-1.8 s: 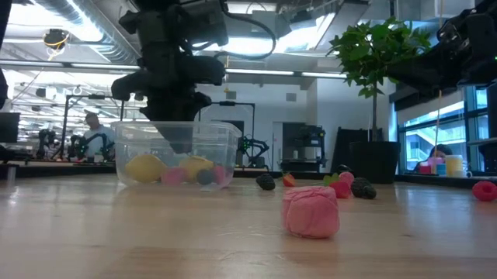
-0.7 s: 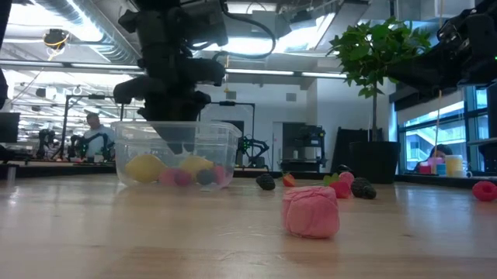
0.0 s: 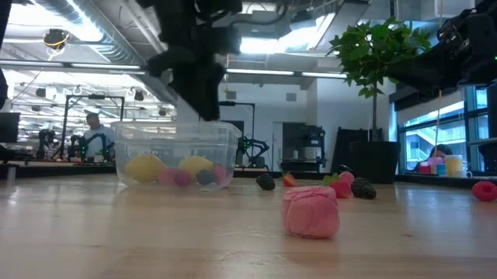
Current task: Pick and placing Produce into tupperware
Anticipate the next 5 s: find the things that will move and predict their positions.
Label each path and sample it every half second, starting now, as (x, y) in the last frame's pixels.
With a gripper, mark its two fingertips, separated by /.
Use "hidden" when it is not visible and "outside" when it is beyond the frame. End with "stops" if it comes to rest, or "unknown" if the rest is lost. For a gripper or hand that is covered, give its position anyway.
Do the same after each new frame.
dark blueberry: (205, 177) (205, 177) (205, 177) (205, 177) (205, 177) (204, 177) (201, 177) (198, 177) stops
robot's left gripper: (216, 119)/(209, 122) (261, 79)/(258, 79) (276, 66)/(273, 63) (277, 63)/(275, 60) (293, 92)/(292, 90) (289, 139)/(285, 141) (279, 154)/(278, 157) (271, 175)/(269, 179) (269, 178)/(267, 182) (270, 178)/(267, 182) (267, 185)/(263, 190)

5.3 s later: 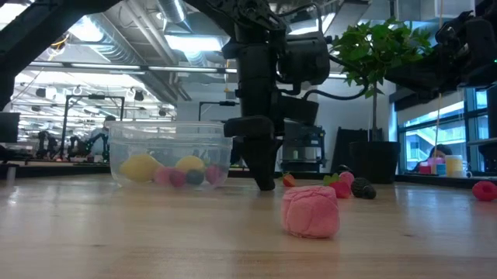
blackberry: (266, 182) (266, 182) (266, 182) (266, 182) (262, 170) (254, 141) (246, 111) (230, 97) (202, 105) (180, 121) (173, 139)
robot's left gripper: (268, 185)/(264, 190) (268, 186)/(264, 190) (267, 187)/(264, 190) (267, 187)/(264, 190) (265, 182)/(262, 185) (270, 137)/(267, 137) (240, 112)/(237, 109) (232, 85)/(229, 80) (199, 100)/(196, 96) (178, 132)/(175, 130) (174, 146)/(171, 145)

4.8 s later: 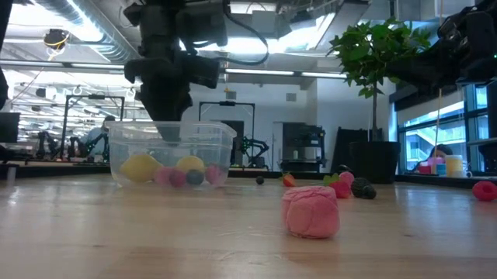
blackberry: (172, 139) (173, 139) (174, 139) (175, 139) (175, 140) (175, 140) (175, 140) (166, 171) (165, 177) stops
pink berry: (164, 176) (164, 176) (164, 176) (164, 176) (164, 176) (164, 176) (164, 176) (146, 175) stops
robot's left gripper: (174, 145)/(171, 144) (175, 145)/(172, 145) (176, 145)/(173, 145) (176, 145)/(174, 144) (176, 145)/(174, 145) (176, 145)/(174, 145) (177, 145)/(174, 145) (183, 141)/(178, 139) (198, 101)/(192, 94) (182, 48)/(178, 39) (127, 98)/(125, 90)

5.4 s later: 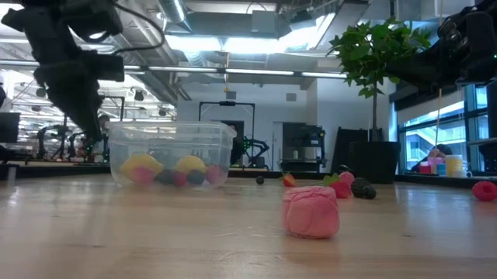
clear plastic container: (171, 155) (188, 156) (205, 156) (217, 157) (227, 157) (231, 157) (231, 157) (231, 157) (227, 157) stops
blackberry: (165, 177) (186, 177) (207, 178) (221, 178) (231, 179) (235, 179) (235, 179) (235, 179) (230, 179) stops
dark red raspberry: (179, 179) (201, 179) (223, 180) (237, 180) (247, 180) (251, 181) (251, 181) (251, 181) (246, 180) (241, 180) (241, 180)
yellow lemon: (141, 168) (160, 169) (180, 169) (192, 169) (200, 170) (196, 170) stops
yellow lemon: (190, 168) (204, 169) (217, 169) (227, 169) (236, 170) stops
pink berry: (142, 175) (165, 176) (188, 177) (203, 178) (212, 179) (216, 179) (216, 179) (216, 179) (211, 179) (207, 179) (207, 179)
dark blueberry: (195, 177) (214, 178) (233, 178) (247, 178) (258, 179) (262, 179) (262, 179) (262, 179) (258, 179) stops
pinkish red berry: (214, 174) (228, 175) (242, 175) (252, 175) (261, 175) stops
robot's left gripper: (100, 139)/(97, 137) (118, 157)/(114, 157) (150, 149)/(148, 144) (168, 137)/(168, 135) (171, 134)/(172, 131) (196, 80)/(193, 72) (210, 28)/(193, 9) (223, 86)/(197, 62) (230, 148)/(223, 140) (162, 175)/(134, 138) (169, 191)/(142, 179)
robot's right gripper: (385, 66)/(384, 69) (385, 67)/(384, 69) (385, 67)/(384, 70) (385, 71)/(384, 73) (385, 61)/(384, 64) (390, 34)/(388, 38) (387, 36)/(386, 40) (361, 38)/(360, 41) (340, 75)/(339, 77) (333, 60)/(333, 62) (332, 62)/(332, 66)

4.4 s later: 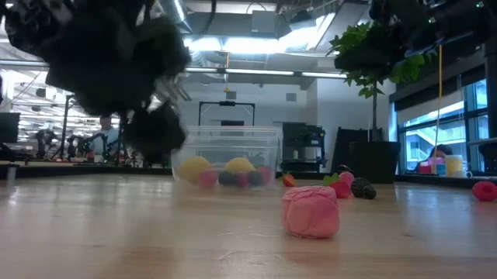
robot's left gripper: (184, 143)/(152, 101) (163, 195)/(136, 179) (193, 159)/(169, 149) (142, 93)/(113, 73) (135, 102)/(112, 87) (140, 99)/(121, 84) (131, 85)/(113, 71) (123, 70)/(105, 56) (124, 65)/(106, 53) stops
robot's right gripper: (334, 62)/(334, 65) (333, 60)/(333, 63) (325, 56)/(325, 67) (318, 75)/(321, 85) (296, 103)/(304, 109) (286, 115)/(295, 119) (287, 116)/(296, 120) (296, 126)/(306, 129) (301, 135)/(311, 138) (296, 159)/(303, 159) (289, 177)/(294, 175)

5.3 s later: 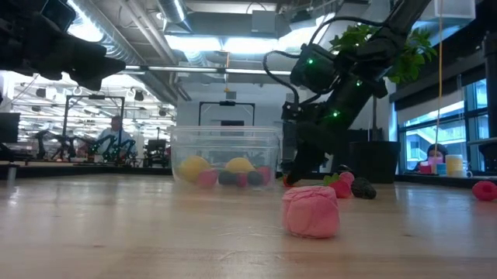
small red strawberry: (288, 181) (288, 181) (288, 181) (291, 180) (293, 171) (287, 127) (265, 93) (245, 91) (233, 115) (227, 140) (239, 146)
robot's left gripper: (124, 66)/(106, 54) (124, 68)/(105, 56) (123, 70)/(105, 59) (123, 70)/(105, 59) (123, 72)/(105, 61) stops
robot's right gripper: (288, 184)/(292, 182) (287, 187)/(291, 185) (288, 187)/(290, 185) (288, 187)/(291, 185) (298, 181)/(300, 181) (286, 128)/(289, 130) (261, 84)/(263, 89) (241, 81)/(244, 87) (222, 120)/(224, 122) (232, 145)/(233, 146) (238, 150)/(240, 151)

